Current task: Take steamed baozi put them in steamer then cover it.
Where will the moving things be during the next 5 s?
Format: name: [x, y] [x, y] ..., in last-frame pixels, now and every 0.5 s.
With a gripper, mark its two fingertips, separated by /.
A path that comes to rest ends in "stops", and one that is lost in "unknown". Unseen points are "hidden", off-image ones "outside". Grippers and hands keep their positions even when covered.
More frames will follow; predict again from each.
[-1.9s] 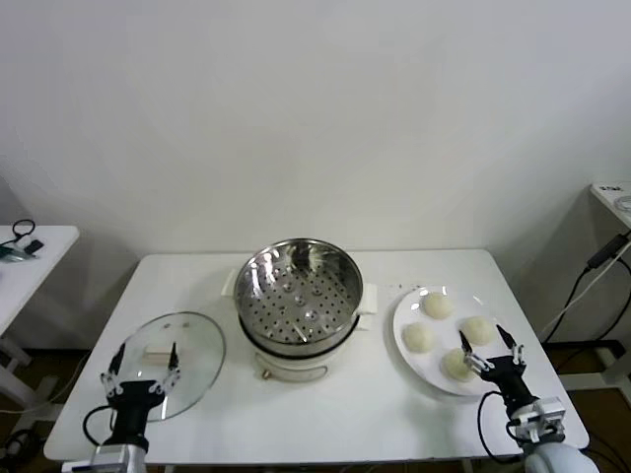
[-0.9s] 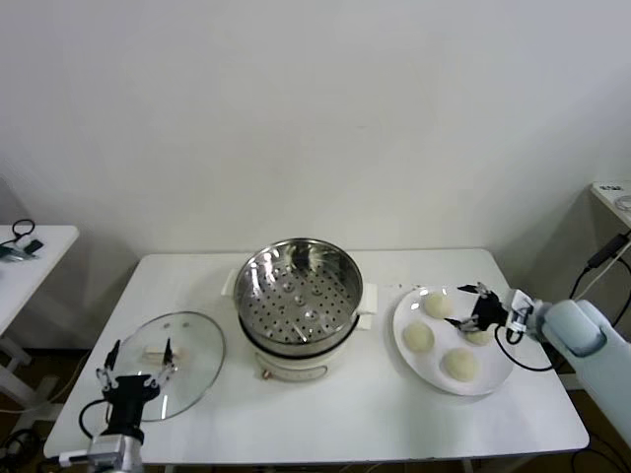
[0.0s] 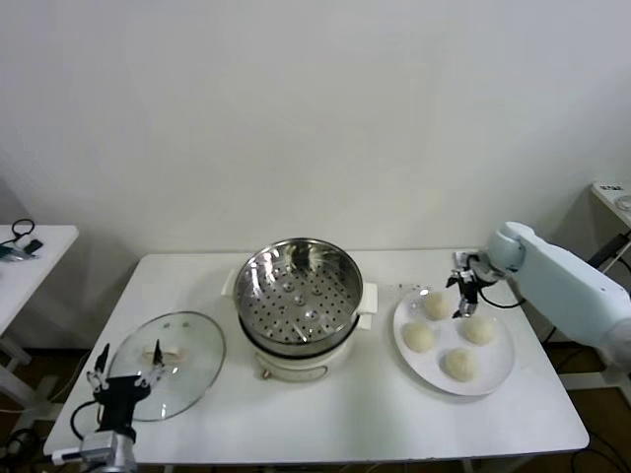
white baozi: [438, 305] [438, 305] [437, 305] [435, 303] [395, 273] [356, 244] [326, 235] [310, 257] [298, 274] stops
robot's left gripper: [106, 344]/[155, 339] [103, 346]/[153, 342] [99, 349]/[149, 344] [99, 351]/[149, 346] [98, 354]/[148, 349] [100, 357]/[150, 351] [105, 357]/[155, 351] [103, 356]/[153, 350] [105, 360]/[155, 354] stops
robot's right gripper: [448, 289]/[453, 319] [439, 292]/[446, 321] [439, 295]/[446, 321] [437, 289]/[445, 314] [413, 250]/[426, 274] [349, 214]/[373, 235] [296, 235]/[326, 245] [283, 263]/[314, 266] [286, 274]/[317, 276] [287, 262]/[322, 266] [326, 233]/[357, 254]

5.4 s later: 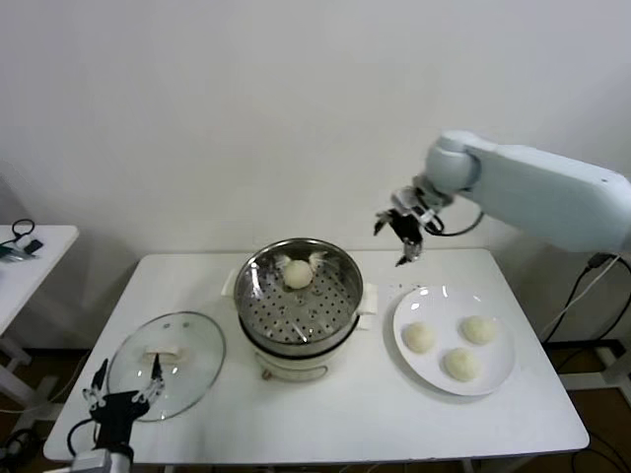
white baozi: [419, 337] [419, 337] [419, 337] [418, 325] [418, 311] [417, 297] [367, 281] [316, 265] [283, 279] [271, 300] [270, 302]
robot's left gripper: [103, 359]/[154, 353] [95, 360]/[147, 352] [89, 365]/[141, 356] [90, 363]/[142, 355] [91, 365]/[142, 357] [99, 365]/[150, 358] [108, 363]/[158, 357] [107, 363]/[158, 358] [103, 359]/[155, 354] [101, 360]/[153, 354] [98, 361]/[150, 356]
robot's right gripper: [398, 250]/[415, 282] [433, 304]/[444, 338] [426, 320]/[434, 352] [417, 324]/[425, 356] [418, 324]/[424, 351] [412, 275]/[419, 301] [371, 223]/[376, 250] [308, 239]/[313, 266] [276, 279]/[282, 307] [270, 288]/[278, 319] [284, 271]/[294, 303]

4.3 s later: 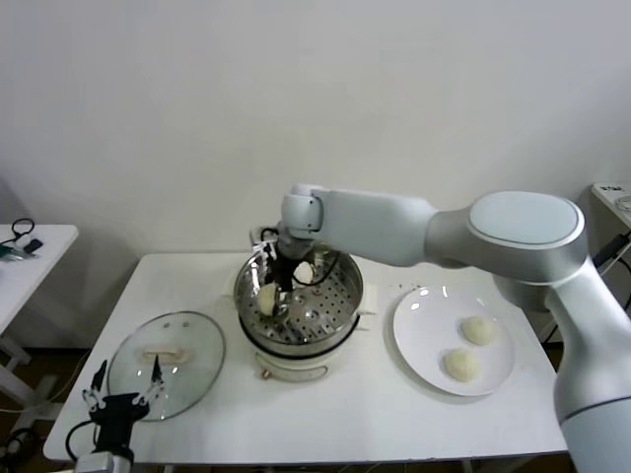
white baozi: [460, 364] [460, 364] [460, 364] [460, 364] [460, 364] [457, 355] [447, 335] [438, 314] [412, 301] [361, 298] [319, 299]
robot's left gripper: [103, 360]/[154, 355] [99, 361]/[150, 355] [101, 360]/[152, 355] [102, 358]/[153, 353] [101, 364]/[153, 359] [101, 368]/[152, 363] [100, 370]/[151, 365] stops
robot's right gripper: [271, 289]/[278, 316] [274, 282]/[283, 314] [318, 251]/[328, 284] [399, 276]/[410, 310] [448, 329]/[462, 363] [458, 347]/[473, 382] [460, 353]/[473, 381] [447, 326]/[463, 352] [397, 259]/[423, 277] [334, 267]/[365, 275] [301, 308]/[333, 308]

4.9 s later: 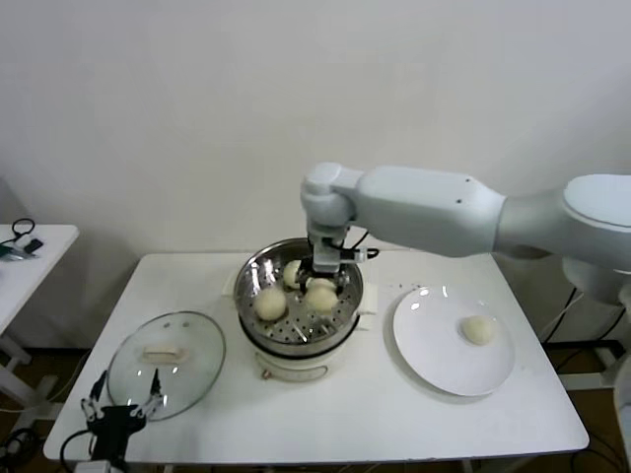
white baozi: [320, 297] [314, 307] [308, 318] stops
white baozi: [478, 330] [478, 330] [478, 330] [478, 330] [478, 330] [478, 330] [479, 330] [476, 319] [470, 301] [429, 293] [380, 287]
robot's left gripper: [103, 371]/[154, 368] [102, 373]/[153, 370] [101, 370]/[152, 367] [104, 367]/[156, 364] [105, 365]/[157, 362] [102, 371]/[154, 368] [102, 375]/[153, 372] [102, 377]/[154, 373] [106, 375]/[157, 372] [116, 373]/[167, 370] [117, 369]/[167, 367]
robot's right gripper: [305, 300]/[337, 302] [295, 322]/[327, 322] [287, 315]/[326, 315] [330, 266]/[365, 283] [424, 269]/[444, 301] [473, 300]/[486, 333] [481, 314]/[492, 346] [479, 319]/[488, 347] [473, 299]/[480, 325] [421, 226]/[426, 252] [349, 224]/[353, 251]

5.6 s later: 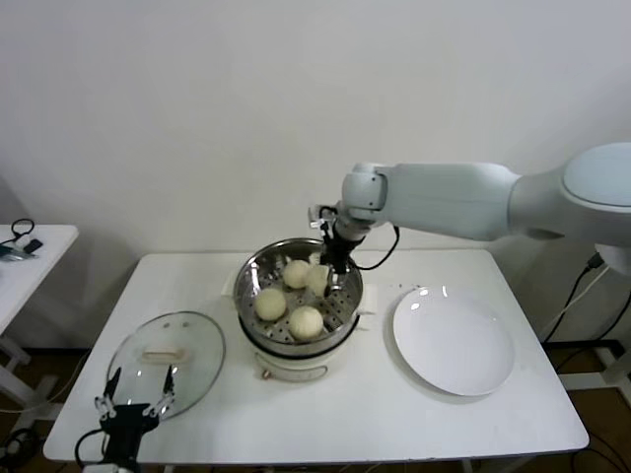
white baozi: [320, 280] [327, 291] stops
robot's left gripper: [118, 368]/[168, 365] [117, 369]/[167, 366] [117, 370]/[167, 367] [117, 369]/[167, 366] [113, 366]/[163, 363] [108, 353]/[160, 351] [97, 346]/[150, 348] [116, 338]/[149, 360] [160, 339]/[169, 364] [164, 335]/[169, 359] [158, 320]/[164, 343]
robot's right gripper: [326, 270]/[330, 297] [332, 281]/[336, 307] [332, 276]/[336, 308] [330, 258]/[334, 290] [338, 232]/[335, 267] [364, 222]/[348, 255] [400, 230]/[374, 256] [438, 258]/[406, 274] [451, 290]/[418, 304] [451, 297]/[419, 312] [450, 300]/[418, 317]

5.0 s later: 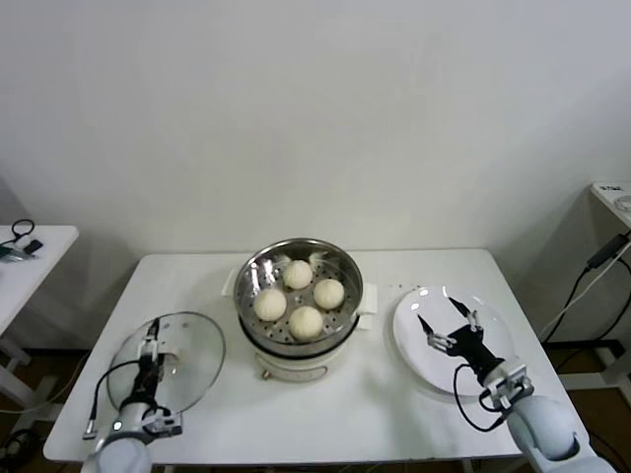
glass lid with white handle: [167, 366] [168, 362] [157, 357] [146, 350] [136, 324] [190, 297] [254, 287] [288, 286] [299, 288] stops
robot's left gripper: [158, 320]/[164, 343] [162, 319]/[166, 335] [163, 323]/[164, 326] [146, 316]/[147, 318] [126, 290]/[127, 292] [181, 256]/[182, 259] [250, 244]/[251, 247] [287, 241]/[287, 244] [298, 247]/[299, 249] [297, 249]/[297, 251] [297, 252]/[297, 255]
robot's right gripper: [450, 300]/[418, 317] [449, 298]/[417, 314] [448, 296]/[417, 313] [449, 292]/[418, 310] [449, 293]/[418, 311] [454, 293]/[423, 311] [459, 296]/[428, 313] [468, 298]/[436, 315] stops

